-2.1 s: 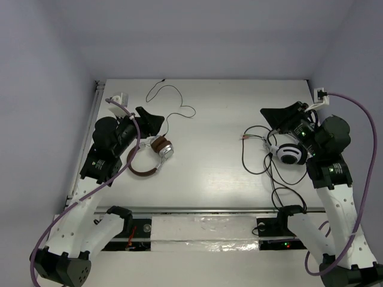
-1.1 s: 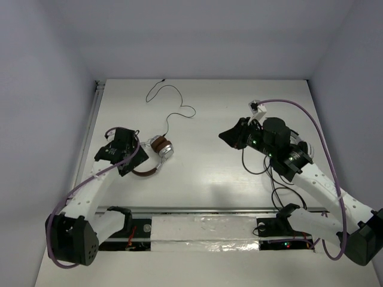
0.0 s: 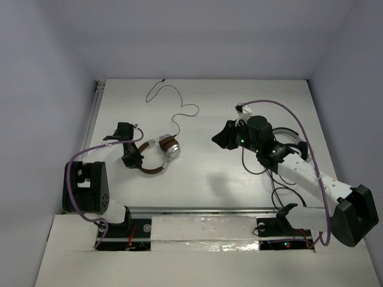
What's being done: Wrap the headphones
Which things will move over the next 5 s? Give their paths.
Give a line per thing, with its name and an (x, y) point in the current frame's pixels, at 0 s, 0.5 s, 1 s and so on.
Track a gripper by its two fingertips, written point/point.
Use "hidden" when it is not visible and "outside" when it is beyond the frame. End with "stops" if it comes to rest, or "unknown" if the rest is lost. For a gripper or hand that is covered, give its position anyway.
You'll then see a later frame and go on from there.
brown and silver wired headphones: (159, 153) (176, 135) (182, 114) (184, 102) (187, 101) (187, 99) (188, 96) (185, 86) (185, 100) (192, 130) (193, 152)
robot's left gripper: (139, 167)/(141, 166) (154, 138)/(155, 138) (163, 118)/(164, 117) (163, 102)/(165, 102) (167, 102)/(168, 101) (166, 100)/(167, 100) (167, 99)/(169, 98) (167, 93)/(168, 92) (153, 97)/(155, 96) (163, 128)/(165, 128) (166, 142)/(168, 143)
robot's right gripper: (211, 139)/(214, 138) (195, 97)/(200, 92) (220, 99)/(220, 99) (210, 124)/(215, 116) (207, 123)/(209, 120) (212, 125)/(218, 115) (200, 124)/(203, 119) (186, 135)/(186, 135) (187, 150)/(187, 150) (202, 145)/(202, 145) (214, 138)/(214, 138)

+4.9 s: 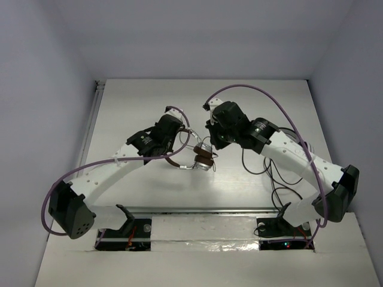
brown and silver wired headphones: (192, 151) (196, 152) (195, 151) (194, 131) (196, 124) (198, 122) (200, 121) (202, 118) (206, 112) (208, 108) (206, 103)
robot's left gripper: (165, 141)/(167, 142) (171, 143)/(173, 144) (171, 142)/(173, 142) (168, 122)/(170, 122) (169, 117)/(171, 117) (172, 116)/(174, 116) (175, 114)/(176, 114) (176, 113)/(178, 113) (179, 108)/(181, 108) (181, 105)/(183, 105) (177, 98)/(179, 98)
robot's right gripper: (212, 140)/(212, 140) (216, 129)/(218, 128) (218, 128)/(221, 127) (220, 139)/(227, 138) (222, 143)/(226, 139) (214, 144)/(221, 140) (210, 133)/(217, 130) (204, 127)/(212, 120) (204, 129)/(206, 128) (203, 134)/(206, 131) (198, 135)/(205, 132)

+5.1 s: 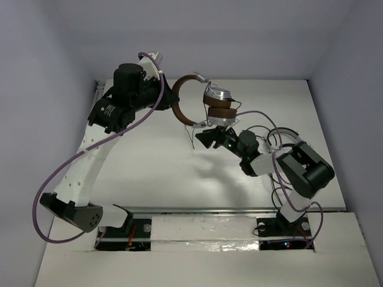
brown and silver wired headphones: (206, 102) (205, 99) (198, 89) (185, 77) (170, 93) (179, 115) (184, 144) (194, 154) (203, 150) (209, 138) (212, 127)
robot's left gripper: (177, 98)/(179, 98) (176, 94)/(178, 94) (169, 83)/(171, 83) (160, 80)/(162, 80) (140, 99)/(142, 98) (149, 112)/(151, 111) (160, 140)/(162, 140) (170, 146)/(172, 146) (179, 140)/(180, 141) (184, 127)/(185, 128) (184, 117)/(186, 117)
robot's right gripper: (196, 134)/(203, 131) (190, 137)/(193, 136) (193, 144)/(193, 144) (188, 168)/(188, 168) (190, 168)/(190, 168) (191, 165)/(191, 165) (201, 143)/(201, 143) (217, 124)/(217, 124) (217, 129)/(217, 129) (206, 136)/(206, 135) (203, 137)/(203, 137)

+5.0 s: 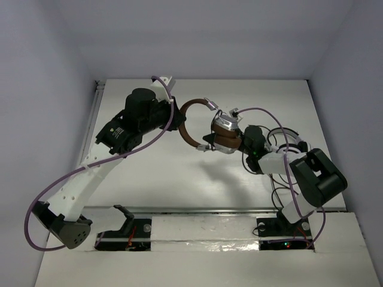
brown and silver wired headphones: (212, 127) (215, 121) (215, 111) (206, 111) (198, 128) (204, 149) (207, 157) (209, 162) (208, 163) (202, 163) (203, 160)
robot's left gripper: (184, 117)/(186, 117) (188, 113)/(190, 113) (187, 105)/(189, 105) (173, 103)/(175, 103) (170, 131)/(172, 131) (178, 152)/(180, 151) (182, 159)/(184, 159) (183, 162)/(185, 162) (181, 163)/(183, 163) (177, 162)/(179, 162) (172, 155)/(181, 155)
robot's right gripper: (203, 137)/(203, 137) (203, 138)/(203, 138) (201, 142)/(201, 142) (194, 168)/(194, 168) (193, 162)/(193, 162) (192, 140)/(192, 140) (198, 127)/(200, 128) (193, 122)/(198, 125) (196, 116)/(207, 121) (215, 107)/(231, 112) (227, 108)/(245, 113)

